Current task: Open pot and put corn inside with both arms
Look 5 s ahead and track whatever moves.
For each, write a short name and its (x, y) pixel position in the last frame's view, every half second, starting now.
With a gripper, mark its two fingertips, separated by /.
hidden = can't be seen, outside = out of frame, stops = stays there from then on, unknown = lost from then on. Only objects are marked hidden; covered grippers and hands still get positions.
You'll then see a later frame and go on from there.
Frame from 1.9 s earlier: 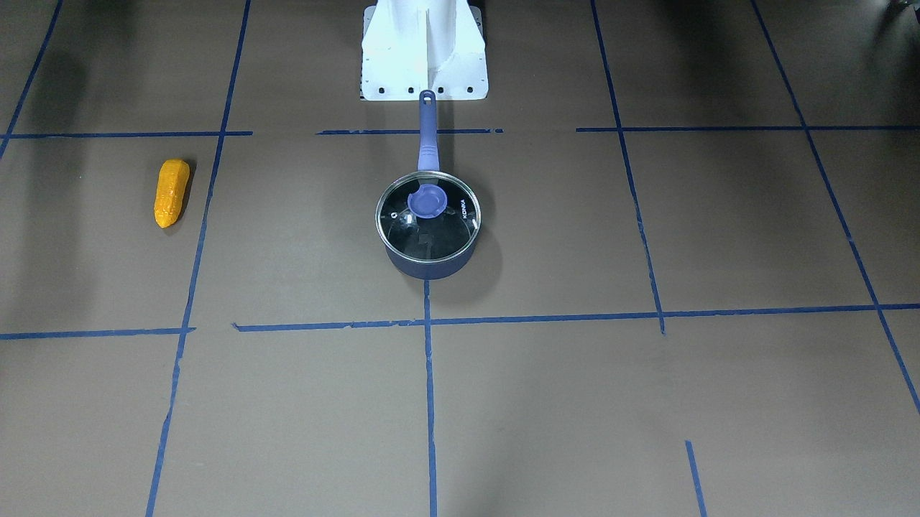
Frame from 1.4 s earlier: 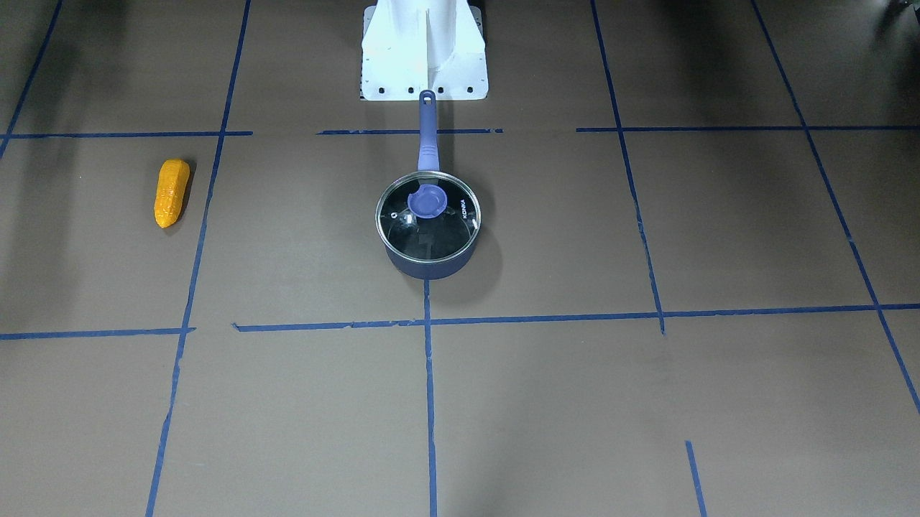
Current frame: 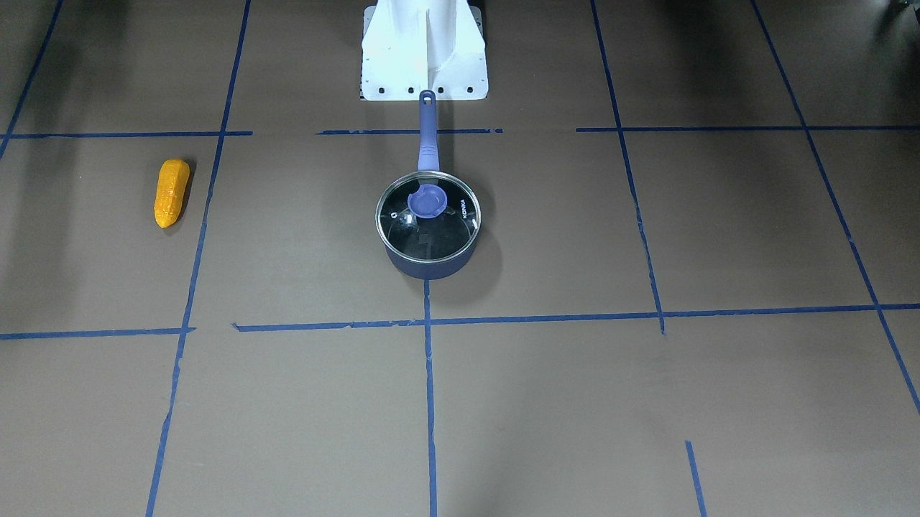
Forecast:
glass lid with blue knob: (428, 215) (428, 215) (428, 215) (428, 215) (428, 215) (428, 215) (435, 214) (472, 205) (509, 196) (547, 192) (579, 223)
robot's left gripper: outside (890, 161)/(839, 151) (654, 149)/(602, 141) (501, 169)/(448, 165) (464, 182)/(411, 184) (455, 197)/(402, 203) (457, 203)/(405, 211) (447, 202)/(410, 207) (489, 178)/(450, 182) (585, 195)/(549, 194) (598, 216)/(566, 217)

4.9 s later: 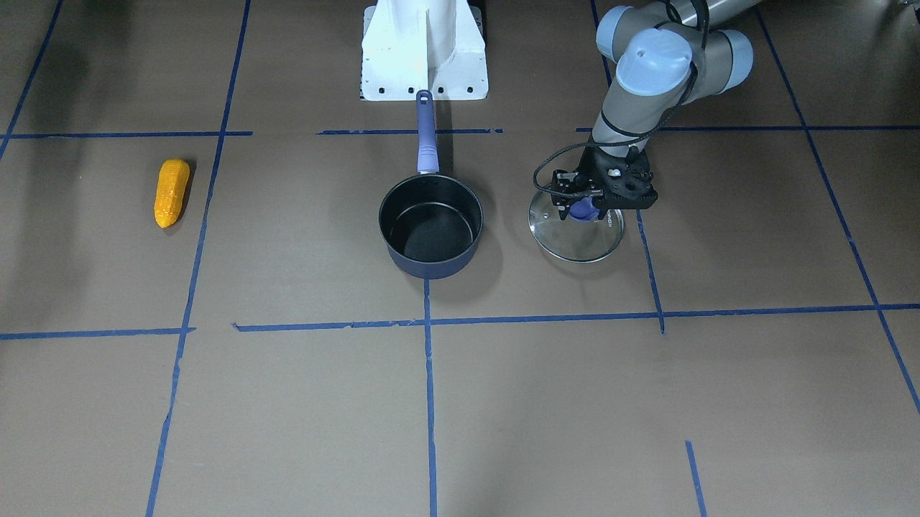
yellow corn cob: (171, 192) (171, 192) (171, 192) (171, 192) (171, 192) (175, 189) (179, 185) (237, 181) (327, 177) (375, 194) (411, 209)
robot's left gripper: (594, 214)/(561, 214) (605, 216)/(567, 217) (635, 194)/(586, 195) (671, 165)/(622, 165) (677, 158)/(628, 159) stops
robot's right gripper: outside outside (32, 171)/outside (138, 188)/(88, 192) (185, 187)/(138, 188) (187, 192)/(149, 192) (185, 190)/(167, 191) (261, 170)/(242, 174) (385, 171)/(365, 174) (418, 188)/(398, 190) (424, 193)/(402, 196)

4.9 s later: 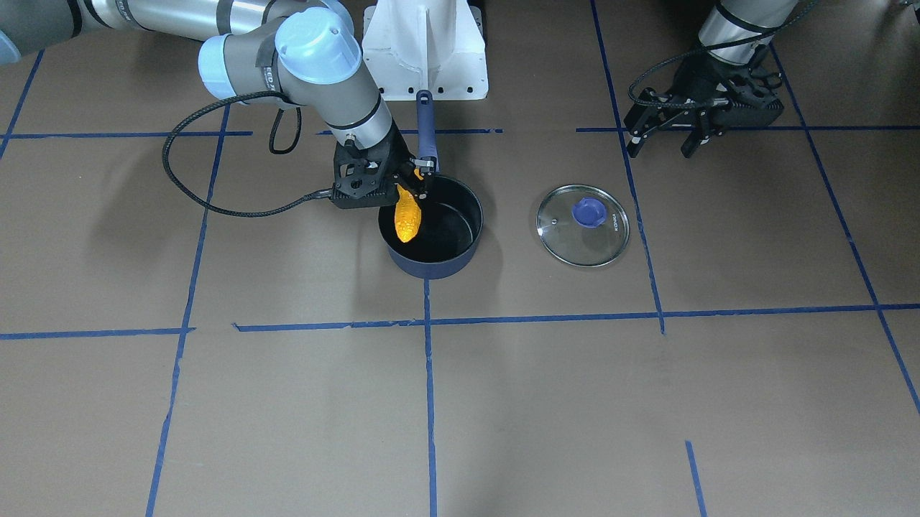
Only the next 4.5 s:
yellow corn cob: (408, 207) (417, 214) (425, 221) (434, 228) stops
robot's left gripper: (678, 156)/(629, 155) (679, 157)/(630, 157) (719, 166)/(665, 162) (853, 194)/(793, 179) outside outside outside outside outside outside
robot's right gripper: (423, 194)/(403, 196) (434, 189)/(389, 194) (369, 198)/(319, 203) (166, 192)/(114, 199) outside outside outside outside outside outside

